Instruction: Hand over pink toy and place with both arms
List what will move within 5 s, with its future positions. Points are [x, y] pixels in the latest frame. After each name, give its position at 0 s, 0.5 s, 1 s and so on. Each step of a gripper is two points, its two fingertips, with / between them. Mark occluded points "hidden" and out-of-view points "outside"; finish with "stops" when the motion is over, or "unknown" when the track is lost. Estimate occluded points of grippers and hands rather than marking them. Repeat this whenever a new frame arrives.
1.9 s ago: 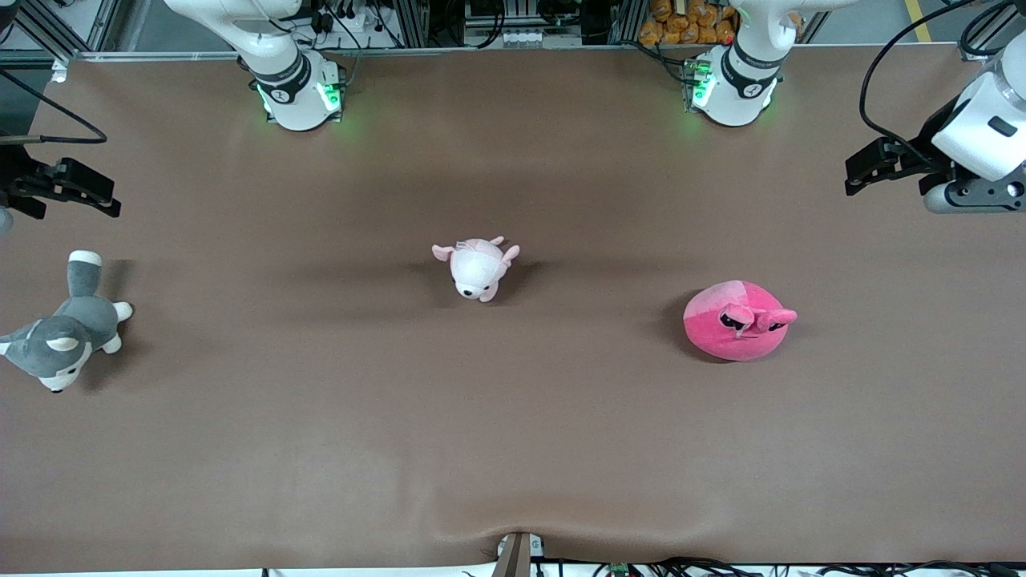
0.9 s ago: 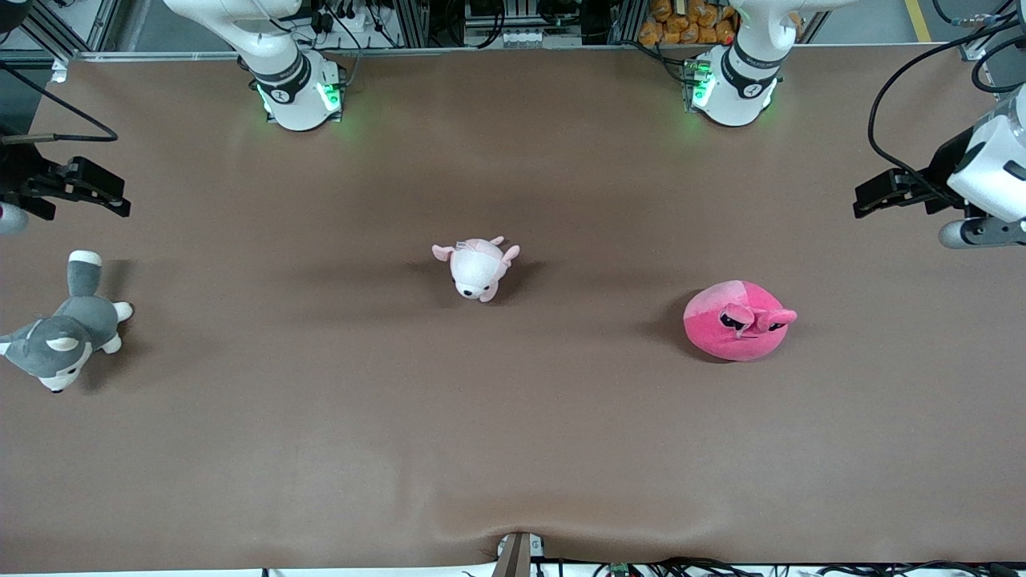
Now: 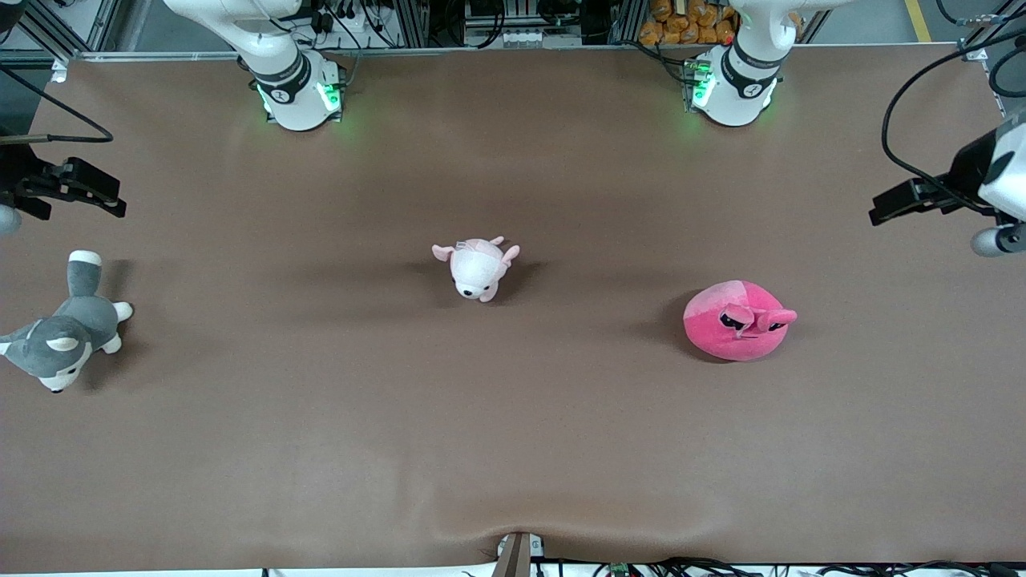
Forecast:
bright pink round plush toy: [737, 321] [737, 321] [737, 321] [737, 321] [737, 321] [737, 320] [731, 319] [715, 320] [674, 307] [601, 279] [538, 263]
robot's left gripper: [877, 222]/[941, 209] [876, 278]/[929, 253] [848, 299]/[878, 256] [794, 315]/[809, 266] [770, 324]/[782, 278] [780, 328]/[788, 286] [769, 320]/[773, 299] [763, 316]/[764, 309] [705, 293]/[705, 286] [622, 251]/[622, 244] [536, 235]/[534, 227]
robot's right gripper: [51, 213]/[121, 211] [49, 216]/[119, 213] [47, 218]/[117, 216] [70, 231]/[140, 225] [133, 249]/[198, 238] [145, 264]/[206, 255] [193, 238]/[237, 244] [292, 219]/[334, 228] [380, 208]/[417, 232] [420, 194]/[452, 229] [452, 218]/[486, 246]

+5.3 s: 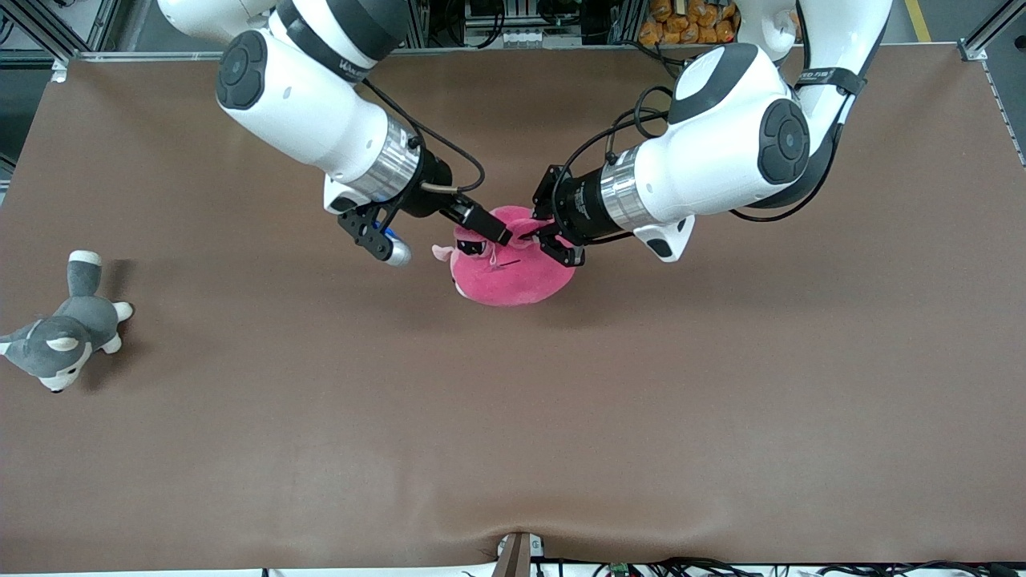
bright pink round plush toy: [511, 258] [512, 259] [513, 259] [514, 259] [517, 258] [509, 260] [464, 277] [374, 276] [300, 297] [259, 301] [252, 301]
robot's left gripper: [522, 232]/[521, 225] [522, 234]/[521, 227] [523, 234]/[521, 227] [523, 234]/[521, 227] [523, 235]/[521, 227] [524, 236]/[523, 228] [565, 274]/[553, 223] [688, 273]/[691, 209] [790, 265]/[826, 221] [829, 240]/[883, 212] [825, 196]/[888, 182]
robot's right gripper: [468, 216]/[507, 240] [457, 223]/[493, 251] [449, 227]/[480, 262] [464, 216]/[497, 248] [466, 231]/[486, 252] [475, 240]/[480, 245] [439, 261]/[443, 265] [350, 260]/[354, 265] [248, 294]/[251, 299] [214, 299]/[217, 303] [204, 300]/[207, 304]

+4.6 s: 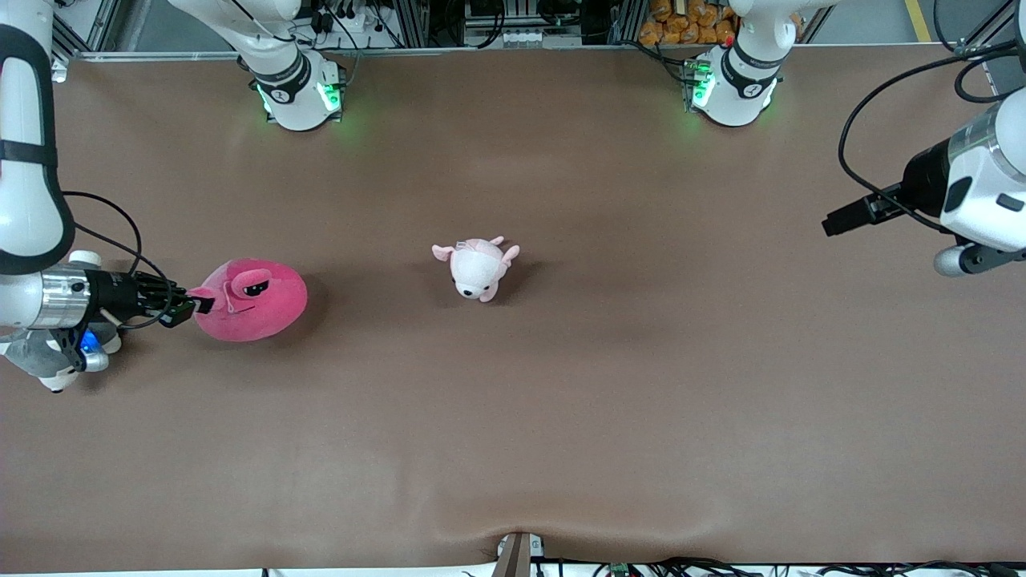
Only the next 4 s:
robot's left gripper: [832, 232]/[890, 208] [823, 183]/[886, 171] [836, 179]/[901, 171] [848, 181]/[914, 173] [857, 180]/[925, 172] [865, 177]/[933, 169] stops
robot's right gripper: [207, 299]/[211, 302] [207, 301]/[210, 305] [191, 307]/[203, 323] [134, 309]/[171, 328] [66, 243]/[119, 248] [44, 190]/[107, 195] [47, 189]/[109, 192] [59, 191]/[121, 192] [74, 199]/[137, 199]

